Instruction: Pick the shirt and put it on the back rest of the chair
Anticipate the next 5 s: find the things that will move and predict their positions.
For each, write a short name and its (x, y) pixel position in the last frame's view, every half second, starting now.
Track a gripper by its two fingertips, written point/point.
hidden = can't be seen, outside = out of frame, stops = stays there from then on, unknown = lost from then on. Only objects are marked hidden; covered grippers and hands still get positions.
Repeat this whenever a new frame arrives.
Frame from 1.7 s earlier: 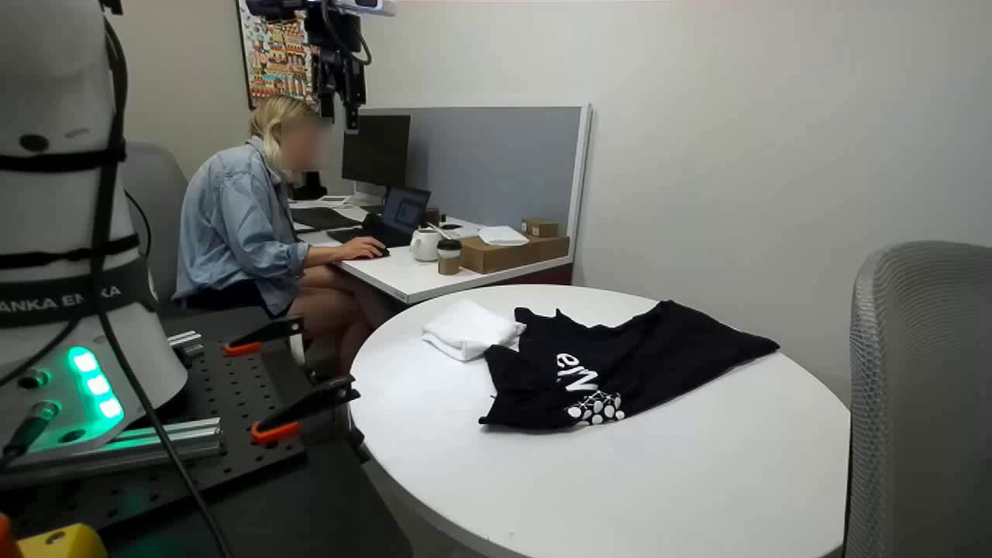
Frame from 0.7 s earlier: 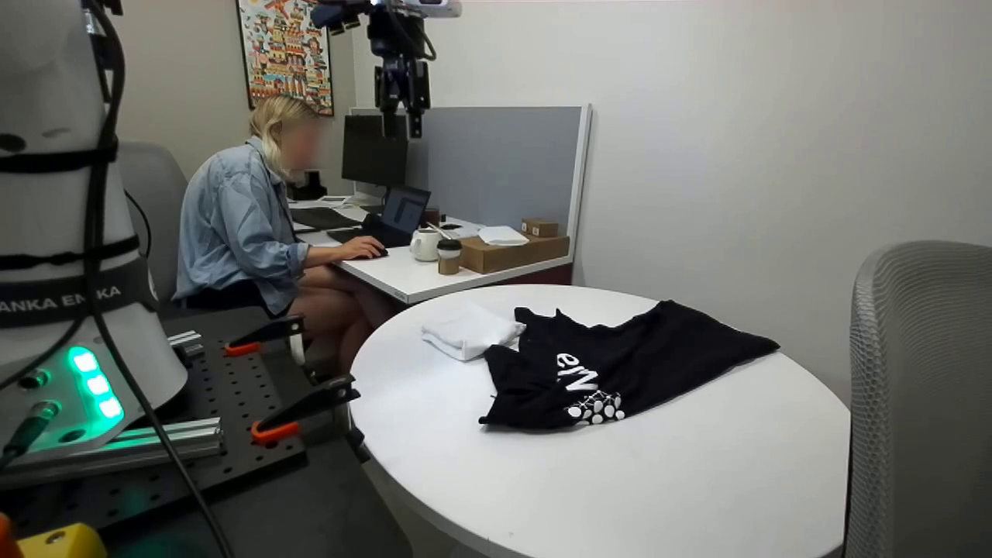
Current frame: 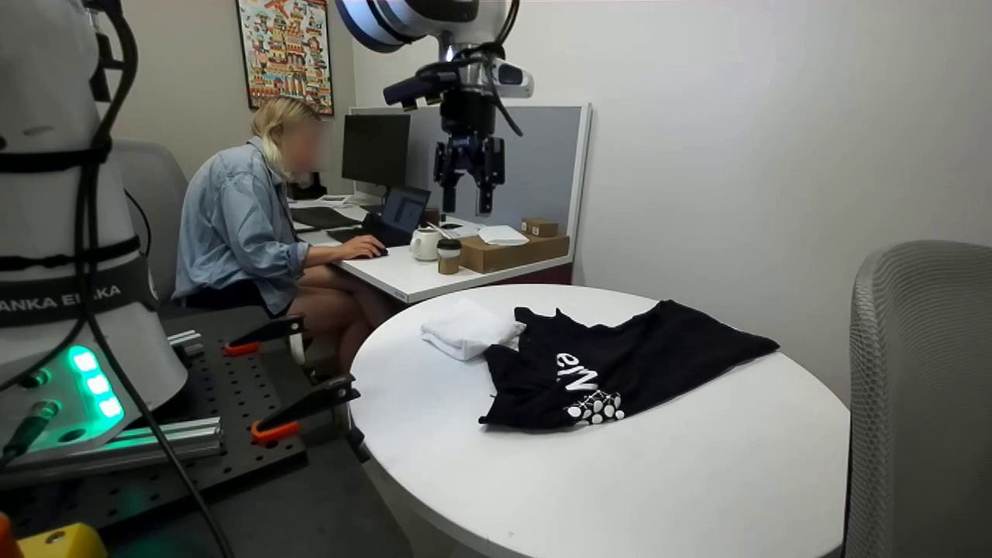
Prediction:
black t-shirt: (617, 364) (617, 364) (617, 364) (617, 364) (617, 364) (617, 364) (617, 364) (615, 362) (617, 356) (605, 318) (590, 256)
gripper: (485, 217)/(452, 214) (500, 267)/(454, 260) (530, 311)/(479, 304) (541, 359)/(491, 346) (527, 392)/(479, 375) (527, 411)/(481, 392) (526, 405)/(495, 393) (510, 402)/(506, 401) (521, 357)/(519, 357) (561, 249)/(558, 249) (590, 100)/(587, 101)

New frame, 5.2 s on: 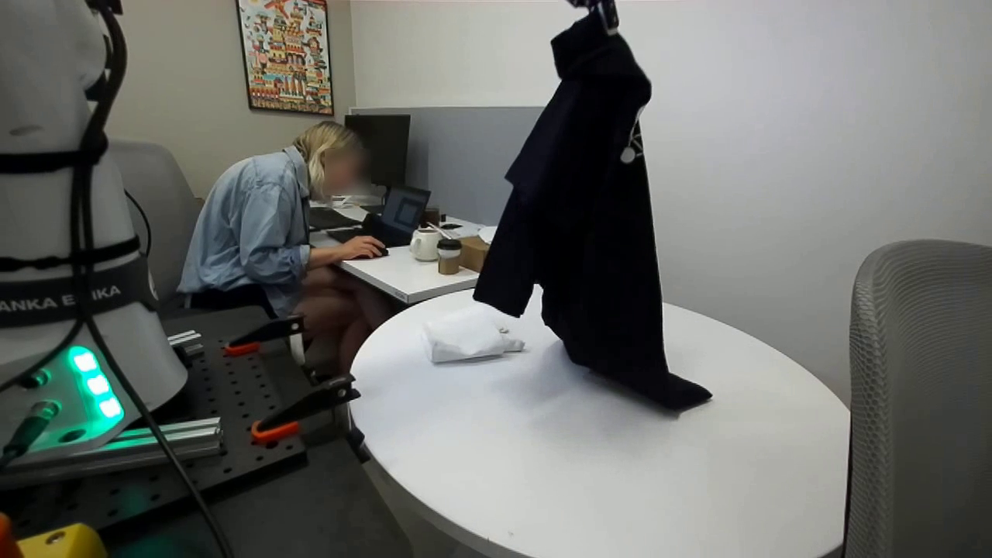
black t-shirt: (589, 226) (643, 212) (715, 213) (805, 224) (843, 248) (855, 270) (848, 318) (841, 341) (853, 372) (862, 385) (863, 387)
gripper: (614, 34)/(611, 35) outside outside outside outside outside outside outside outside outside outside/(946, 22)

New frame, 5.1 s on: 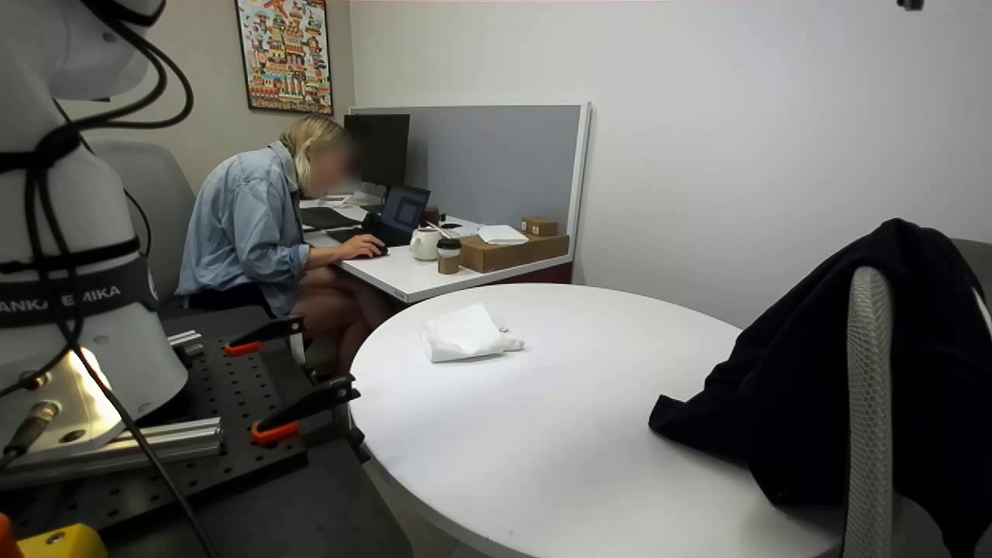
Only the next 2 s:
gripper: outside/(923, 14) (828, 9)/(747, 31) (736, 42)/(671, 51) (719, 76)/(658, 80) unknown

